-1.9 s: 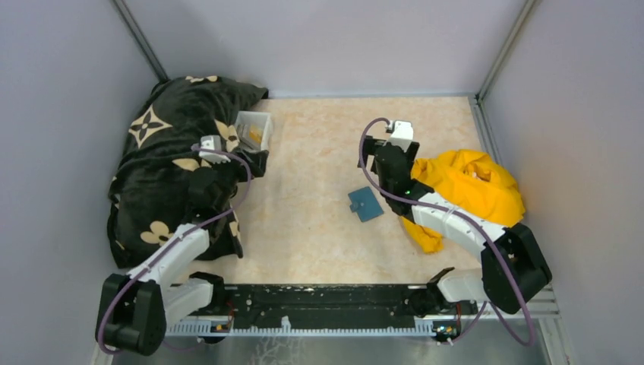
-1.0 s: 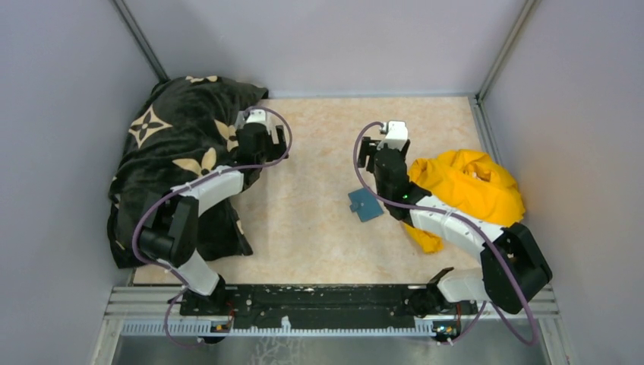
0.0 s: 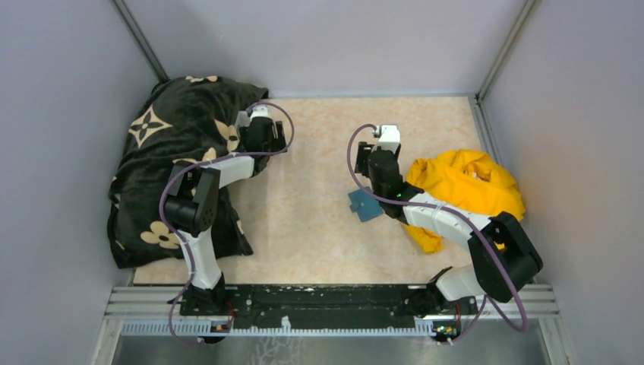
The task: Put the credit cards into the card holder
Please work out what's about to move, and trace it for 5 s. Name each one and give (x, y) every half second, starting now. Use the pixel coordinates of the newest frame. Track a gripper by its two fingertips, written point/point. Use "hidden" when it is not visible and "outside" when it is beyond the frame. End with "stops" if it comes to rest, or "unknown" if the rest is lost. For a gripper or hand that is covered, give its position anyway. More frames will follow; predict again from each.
white plastic tray: (254, 133) (255, 133) (271, 137) (279, 136) (280, 136) (282, 136) (282, 136) (284, 140) (290, 156) (295, 172) (299, 179)
gold credit card with black stripe: hidden hidden hidden hidden hidden hidden hidden (291, 136) (296, 151) (302, 167) (305, 175)
robot's left gripper: (257, 145)/(280, 141) (265, 147)/(281, 142) (288, 134)/(297, 129) (306, 138)/(319, 130) (264, 105)/(283, 95) (261, 103)/(277, 94) (256, 109)/(271, 99) (261, 116)/(275, 107) (268, 130)/(283, 121) (273, 152)/(288, 142) (275, 153)/(292, 144)
robot's right gripper: (361, 153)/(380, 154) (360, 159)/(377, 160) (363, 160)/(379, 160) (368, 161)/(384, 161) (361, 163)/(377, 162) (352, 164)/(368, 162) (349, 168)/(365, 166) (349, 168)/(364, 166) (351, 168)/(366, 166) (344, 181)/(358, 177) (344, 186)/(359, 182)

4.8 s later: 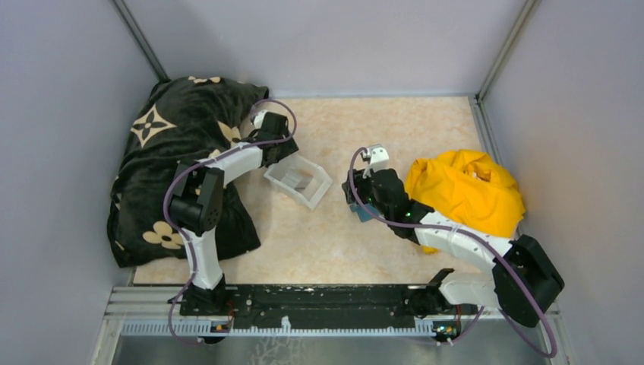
gold credit card with black stripe: (305, 175) (305, 175) hidden hidden hidden hidden hidden (300, 167) (303, 158) (318, 172) (333, 187)
robot's left gripper: (276, 156)/(293, 147) (262, 140)/(281, 129) (261, 170)/(277, 157) (256, 183)/(270, 170) (256, 184)/(269, 170) (256, 184)/(269, 171) (256, 184)/(269, 171) (257, 180)/(271, 167) (264, 157)/(282, 150) (287, 151)/(305, 156) (317, 171)/(324, 182)
robot's right gripper: (344, 184)/(359, 180) (327, 192)/(341, 184) (299, 181)/(311, 169) (292, 179)/(302, 168) (291, 179)/(300, 170) (290, 175)/(296, 170) (291, 173)/(294, 171) (295, 163)/(296, 163) (302, 151)/(302, 151) (327, 140)/(327, 140) (336, 177)/(336, 177)

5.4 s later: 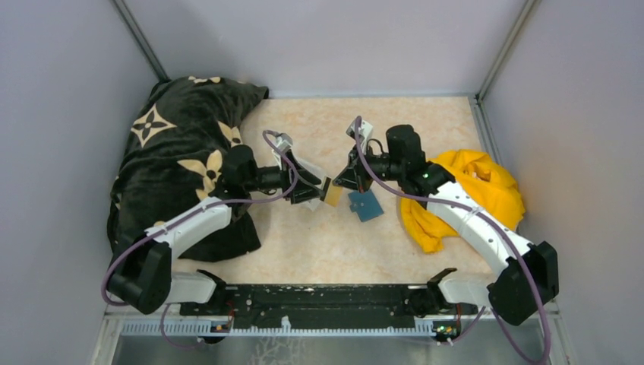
gold credit card with black stripe: (331, 193) (329, 198) (329, 196) (330, 194) (333, 189) (344, 185) (365, 186) (362, 199) (355, 207) (346, 214) (342, 218)
robot's left gripper: (321, 182)/(324, 192) (323, 187)/(325, 195) (324, 192)/(325, 196) (325, 195)/(325, 195) (327, 186)/(327, 186) (342, 185)/(342, 185) (363, 185)/(363, 185) (361, 199)/(361, 199) (354, 202)/(354, 202) (345, 208)/(345, 208) (340, 213)/(340, 213)
robot's right gripper: (333, 181)/(333, 181) (330, 186)/(330, 186) (331, 183)/(331, 183) (331, 182)/(332, 180) (336, 172)/(344, 167) (373, 176)/(377, 176) (384, 182)/(385, 182) (384, 185)/(385, 185) (379, 189)/(380, 190) stops

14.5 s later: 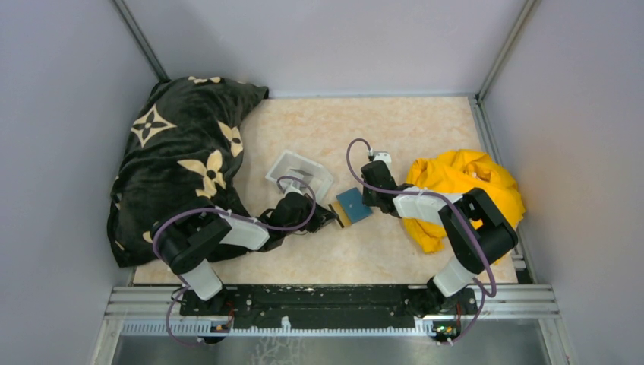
gold credit card with black stripe: (340, 214) (342, 213) (343, 212) (343, 212) (345, 211) (348, 208) (349, 205) (349, 201) (353, 200) (360, 198) (361, 198)
blue card holder: (354, 206) (354, 206) (354, 206) (354, 205) (353, 204) (354, 204) (352, 203) (350, 203) (353, 202) (360, 199) (366, 199)
robot's left gripper: (337, 215)/(337, 215) (338, 214)/(338, 214) (340, 212)/(340, 212) (339, 213)/(339, 213) (341, 212)/(341, 212) (345, 209)/(345, 209) (347, 204)/(347, 204) (349, 202)/(349, 202) (354, 199)/(354, 199) (361, 198)/(361, 198) (362, 198)/(362, 198)
robot's right gripper: (366, 197)/(367, 197) (366, 197)/(367, 197) (366, 197)/(367, 197) (366, 197)/(367, 197) (365, 196)/(366, 196) (365, 196)/(366, 196) (361, 197)/(361, 197) (360, 197)/(360, 197) (366, 197)/(367, 197) (373, 194)/(377, 195) (383, 200)/(395, 204)

